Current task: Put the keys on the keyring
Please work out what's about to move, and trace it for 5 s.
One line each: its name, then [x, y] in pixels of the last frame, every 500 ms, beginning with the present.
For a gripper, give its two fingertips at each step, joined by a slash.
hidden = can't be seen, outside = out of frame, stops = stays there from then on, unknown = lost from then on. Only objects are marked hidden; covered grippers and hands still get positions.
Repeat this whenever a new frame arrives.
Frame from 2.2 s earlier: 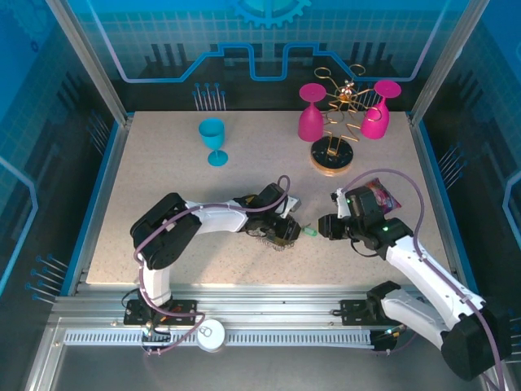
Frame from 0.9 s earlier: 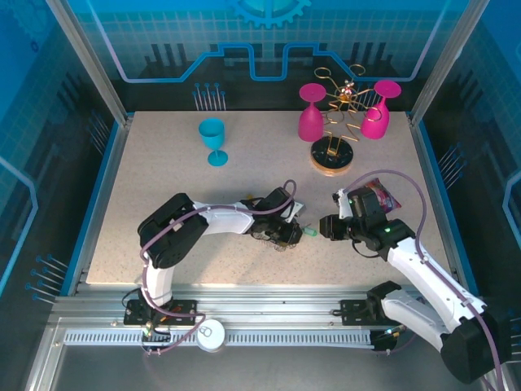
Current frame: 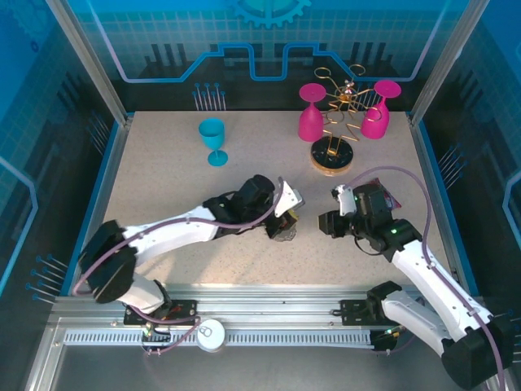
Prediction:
metal keyring plate with tagged keys: [284, 229] [270, 239] [269, 241] [268, 242] [264, 234] [257, 220] [250, 206] [251, 215] [249, 237] stops
robot's left gripper: [296, 220]/[296, 220] [270, 218]/[270, 218] [268, 225]/[268, 225] [269, 225]/[269, 226] [266, 217]/[266, 217] [254, 194]/[254, 194] [249, 196]/[249, 196] [251, 221]/[252, 221] stops
robot's right gripper: [319, 219]/[325, 218] [295, 219]/[298, 213] [278, 231]/[279, 224] [273, 230]/[274, 223] [281, 221]/[286, 209] [248, 255]/[251, 243] [251, 209]/[259, 200] [263, 221]/[268, 212] [261, 227]/[263, 221] [256, 225]/[259, 218] [254, 222]/[255, 221]

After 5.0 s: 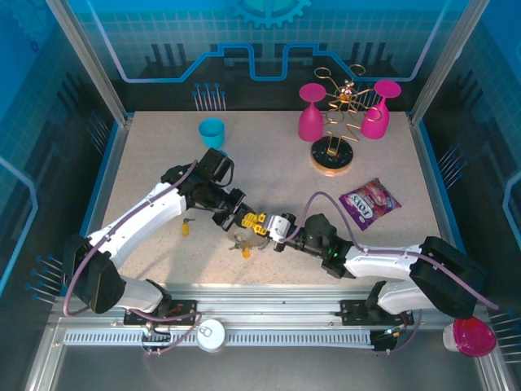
metal keyring plate with tagged keys: [252, 236] [251, 228] [257, 229] [263, 232] [266, 233] [267, 234] [269, 233] [268, 232] [265, 235] [265, 237] [266, 241]
robot's left gripper: [255, 223]/[256, 223] [248, 222]/[256, 207] [233, 169]/[246, 175] [254, 200]/[255, 215] [267, 214]/[265, 223] [268, 220]/[267, 221] [266, 215]/[266, 215] [267, 215]/[267, 215] [268, 216]/[268, 216] [267, 217]/[267, 217] [268, 224]/[268, 224]
robot's right gripper: [254, 223]/[256, 219] [255, 223]/[255, 222] [269, 219]/[269, 219] [271, 222]/[271, 221] [271, 223]/[271, 222] [271, 224]/[271, 220] [288, 223]/[292, 212] [278, 220]/[280, 213] [271, 220]/[272, 214] [270, 218]/[270, 218] [268, 226]/[268, 225]

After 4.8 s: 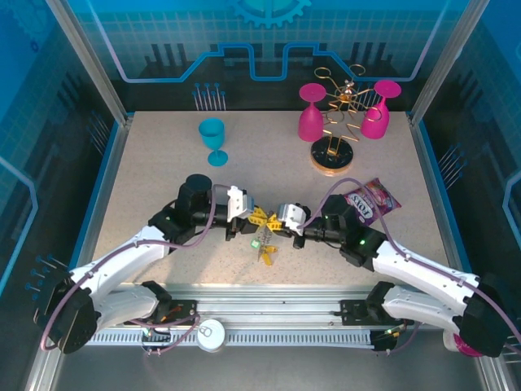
metal keyring plate with tagged keys: [265, 239] [266, 244] [247, 212] [229, 192] [210, 188] [198, 184] [198, 184] [198, 184] [202, 186] [209, 190] [215, 193]
key with yellow tag: hidden hidden hidden [186, 226] [186, 226] [186, 226] hidden hidden hidden hidden [278, 249]
robot's left gripper: [267, 219]/[267, 223] [268, 225]/[268, 225] [257, 201]/[257, 202] [227, 171]/[227, 171] [194, 162]/[194, 162] [181, 162]/[181, 162] [180, 161]/[181, 161] [181, 161]/[181, 161] [181, 162]/[181, 162] [182, 163]/[182, 163] [195, 166]/[195, 166]
robot's right gripper: [268, 223]/[268, 223] [270, 228]/[270, 225] [282, 217]/[287, 207] [248, 242]/[250, 233] [205, 239]/[208, 232] [190, 226]/[194, 221] [185, 221]/[191, 217] [182, 219]/[190, 217] [187, 220]/[187, 219] [217, 229]/[217, 229] [268, 242]/[268, 242]

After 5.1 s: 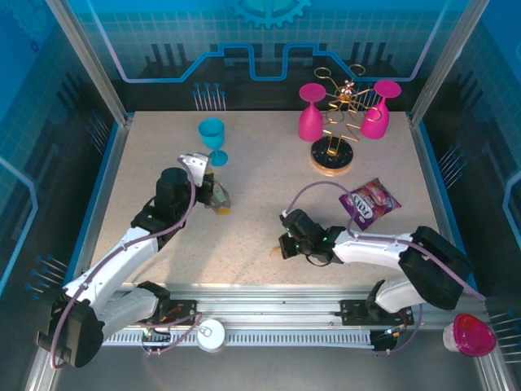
metal keyring plate with tagged keys: [217, 194] [230, 203] [240, 208] [243, 208] [242, 208] [241, 209] [242, 209] [242, 209] [253, 224] [259, 236] [262, 240]
key with yellow tag: [278, 249] [290, 255] [297, 258] [297, 258] [297, 258] [297, 258] [297, 258] [298, 258] [293, 236] [282, 233] [273, 233]
robot's left gripper: [209, 171]/[210, 171] [232, 184]/[233, 185] [237, 187]/[237, 187] [238, 188]/[239, 188] [239, 188]/[239, 189] [239, 189]/[239, 189] [239, 189]/[239, 189] [239, 189]/[240, 189] [252, 203]/[252, 203] [261, 220]/[261, 220] [264, 227]/[264, 227]
robot's right gripper: [283, 242]/[283, 242] [295, 242]/[295, 242] [297, 249]/[302, 248] [297, 249]/[303, 247] [298, 250]/[303, 248] [299, 250]/[302, 249] [299, 251]/[301, 250] [300, 250]/[300, 250] [293, 230]/[293, 230] [281, 234]/[281, 234] [272, 233]/[272, 232]

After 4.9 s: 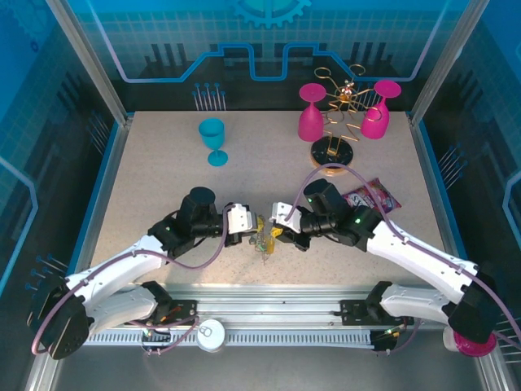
metal keyring plate with tagged keys: [262, 240] [263, 241] [263, 240] [262, 239] [260, 238] [251, 237] [242, 235] [237, 234] stops
key with yellow tag: [274, 234] [271, 231] [270, 227] [270, 223] [270, 226] [271, 237] [271, 249] [273, 255] stops
robot's left gripper: [263, 225]/[263, 225] [264, 228]/[264, 228] [264, 227]/[264, 228] [262, 221]/[263, 222] [263, 225]/[263, 225] [261, 222]/[261, 222] [236, 219]/[236, 219] stops
robot's right gripper: [273, 233]/[274, 233] [271, 230]/[271, 230] [271, 227]/[271, 227] [270, 221]/[270, 221] [267, 219]/[268, 218] [278, 219]/[280, 217] [280, 249]/[289, 245] [276, 252]/[280, 242] [291, 256]/[288, 246] [282, 257]/[277, 247] [277, 258]/[273, 252]

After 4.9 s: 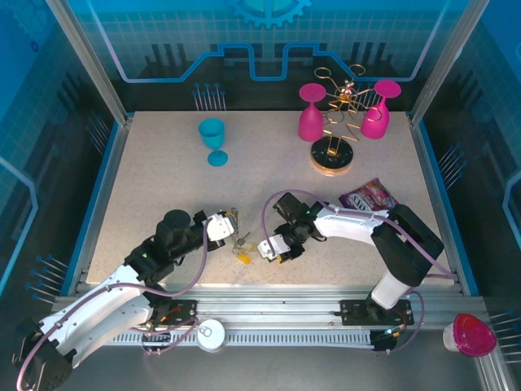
metal keyring plate with tagged keys: [236, 232] [236, 232] [236, 232] [236, 232] [237, 232] [239, 232] [245, 233] [250, 237] [255, 242] stops
key with yellow tag: [274, 256] [274, 256] [274, 256] [274, 256] [274, 251] [274, 242] [263, 240] [259, 241] stops
robot's left gripper: [234, 217]/[234, 217] [234, 217]/[235, 217] [234, 217]/[235, 217] [234, 217]/[235, 217] [234, 217]/[235, 217] [239, 216]/[240, 217] [250, 218]/[250, 219] [255, 226]/[255, 227] stops
robot's right gripper: [277, 258]/[273, 251] [279, 260]/[276, 256] [278, 260]/[276, 257] [278, 259]/[278, 259] [276, 243]/[276, 243] [276, 233]/[276, 233] [265, 236]/[265, 236] [261, 239]/[261, 238] [262, 235]/[263, 235] [262, 234]/[262, 234] [262, 230]/[262, 230]

